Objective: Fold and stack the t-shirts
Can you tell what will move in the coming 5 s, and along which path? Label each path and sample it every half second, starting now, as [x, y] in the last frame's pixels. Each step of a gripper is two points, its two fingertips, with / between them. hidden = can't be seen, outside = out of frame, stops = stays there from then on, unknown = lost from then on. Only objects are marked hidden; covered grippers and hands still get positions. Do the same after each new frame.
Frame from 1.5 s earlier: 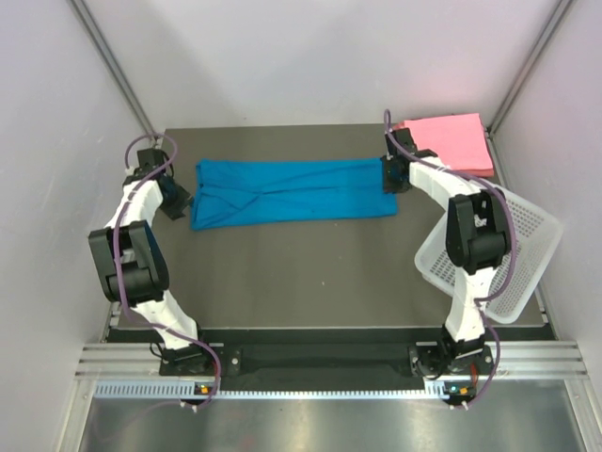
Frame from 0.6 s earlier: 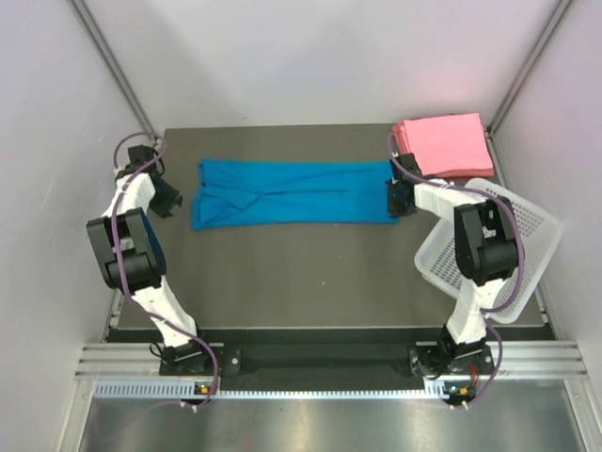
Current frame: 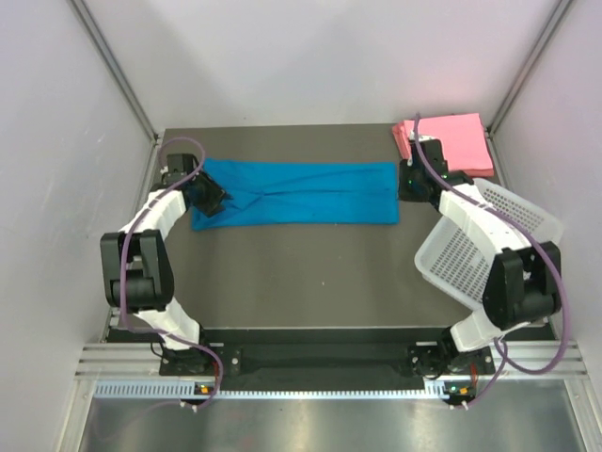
robot's left gripper: [224, 207]/[231, 198] [233, 211]/[239, 202] [235, 204]/[239, 198] [236, 202]/[238, 199] [240, 182]/[240, 182] [243, 176]/[243, 176] [243, 176]/[247, 172] [204, 202]/[214, 197] [201, 233]/[208, 226] [190, 227]/[196, 220] [186, 229]/[193, 221]
robot's right gripper: [400, 194]/[406, 195] [403, 190]/[409, 190] [403, 193]/[409, 194] [403, 194]/[408, 194] [402, 194]/[408, 194] [400, 196]/[406, 196] [398, 193]/[404, 194] [385, 198]/[391, 198] [378, 204]/[384, 204] [377, 216]/[383, 216] [383, 221]/[389, 221]

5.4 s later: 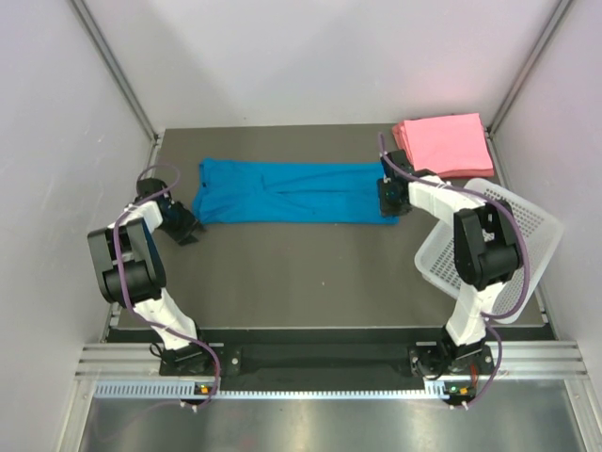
robot's left gripper: [197, 239]/[205, 230] [194, 228]/[200, 221] [194, 223]/[194, 223] [189, 225]/[189, 225] [187, 225]/[187, 225] [176, 217]/[183, 212] [212, 205]/[218, 200] [205, 197]/[211, 192] [191, 196]/[200, 190] [187, 226]/[195, 217] [189, 228]/[196, 220]
robot's right gripper: [386, 215]/[393, 214] [395, 191]/[403, 191] [393, 193]/[394, 193] [397, 195]/[397, 195] [398, 197]/[398, 197] [396, 195]/[402, 196] [380, 205]/[385, 205] [384, 222]/[388, 222] [382, 230]/[387, 230] [367, 220]/[376, 216] [372, 242]/[380, 233]

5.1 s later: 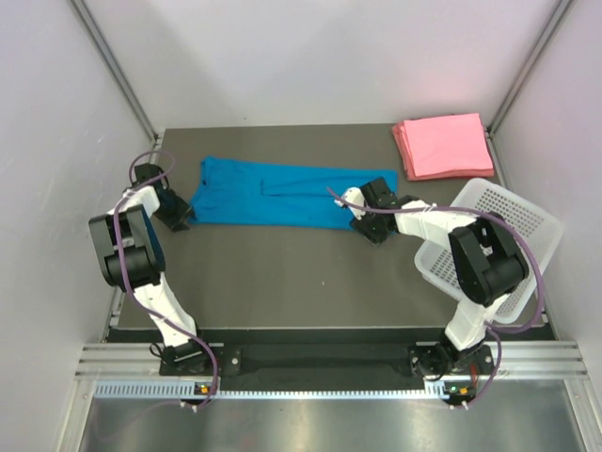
blue t-shirt: [292, 196] [292, 196] [292, 196] [290, 195] [282, 204] [273, 215] stops
robot's left gripper: [188, 227]/[195, 219] [190, 218]/[190, 218] [189, 217]/[189, 217] [187, 207]/[187, 207] [182, 185]/[182, 185] [181, 173]/[181, 173] [171, 179]/[178, 171] [197, 225]/[204, 216] [262, 284]/[271, 276] [263, 257]/[273, 247] [216, 164]/[225, 155]
robot's right gripper: [374, 239]/[381, 229] [376, 237]/[382, 227] [381, 238]/[387, 227] [379, 239]/[379, 239] [355, 269]/[355, 269] [317, 306]/[320, 302] [319, 262]/[328, 256] [357, 230]/[364, 227] [360, 252]/[367, 250] [361, 249]/[370, 246] [355, 226]/[365, 223]

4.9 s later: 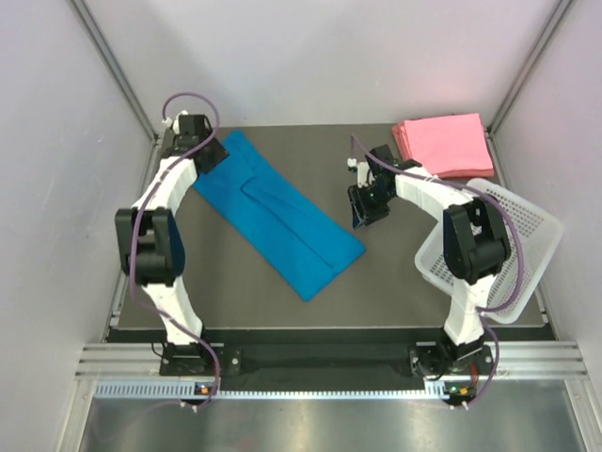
blue t-shirt: [270, 216] [270, 216] [270, 216] [281, 220] [295, 224] stops
robot's left gripper: [215, 164]/[225, 156] [231, 173]/[240, 165] [236, 171]/[244, 164] [245, 168]/[254, 162] [280, 167]/[289, 162] [296, 166]/[305, 161] [281, 185]/[292, 180] [265, 289]/[278, 283] [270, 307]/[280, 300] [273, 311]/[282, 305] [280, 313]/[287, 307]
robot's right gripper: [355, 226]/[365, 224] [355, 235]/[364, 233] [355, 246]/[362, 245] [363, 258]/[363, 258] [366, 285]/[366, 285] [347, 295]/[348, 295] [354, 277]/[359, 277] [359, 289]/[367, 288] [355, 297]/[362, 297] [355, 293]/[364, 293] [355, 291]/[362, 290]

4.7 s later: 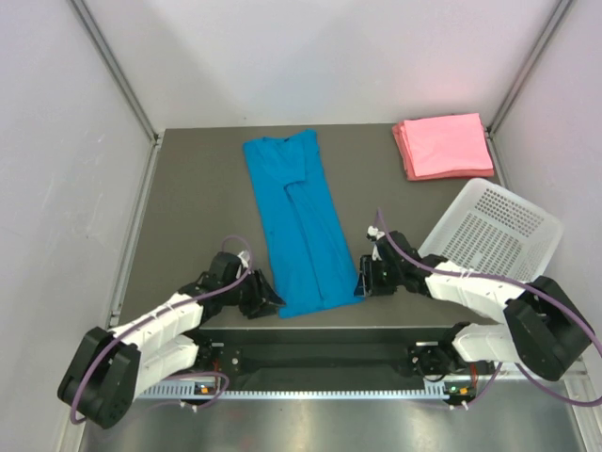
blue t-shirt: [298, 227] [298, 227] [298, 227] [299, 228] [301, 232] [302, 236] [300, 225] [297, 208] [295, 198] stops
robot's left gripper: [275, 312]/[285, 305] [281, 314]/[286, 309] [279, 316]/[285, 311] [279, 317]/[281, 316] [275, 320]/[275, 320] [275, 325]/[275, 325] [282, 298]/[282, 298] [272, 231]/[272, 231] [264, 209]/[264, 209] [261, 205]/[261, 205] [260, 205]/[260, 205]
robot's right gripper: [357, 292]/[366, 291] [354, 291]/[361, 290] [354, 293]/[361, 292] [356, 296]/[362, 295] [364, 303]/[364, 303] [366, 310]/[366, 310] [352, 279]/[352, 279] [340, 220]/[340, 220] [328, 202]/[328, 202] [330, 189]/[330, 189] [327, 187]/[328, 187]

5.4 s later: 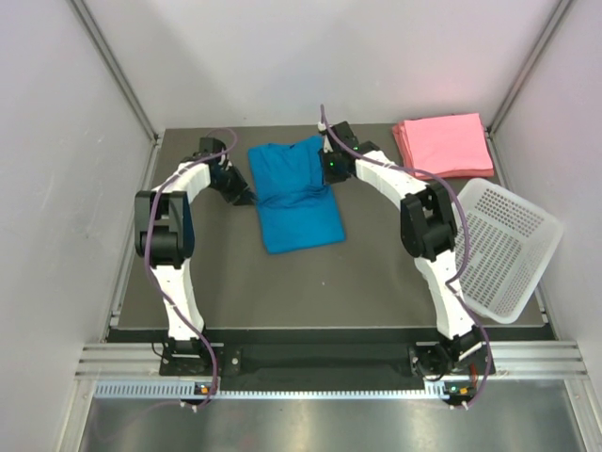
blue t-shirt: [295, 196] [295, 196] [295, 196] [295, 196] [295, 196] [295, 196] [295, 196] [295, 196] [303, 202] [307, 206] [307, 206]
robot's left gripper: [254, 202]/[257, 199] [271, 211]/[274, 210] [269, 215]/[272, 214] [257, 195]/[260, 194] [249, 194]/[253, 193] [247, 226]/[252, 223] [263, 249]/[271, 245] [265, 250]/[273, 246] [266, 251]/[266, 251] [257, 238]/[265, 233] [258, 208]/[267, 204]
robot's right gripper: [324, 182]/[327, 182] [328, 184]/[329, 184] [321, 195]/[321, 195] [320, 191]/[320, 191] [321, 200]/[321, 200] [316, 181]/[316, 181] [334, 199]/[340, 198] [339, 231]/[344, 230] [347, 244]/[347, 244] [352, 242]/[356, 242] [340, 200]/[343, 199]

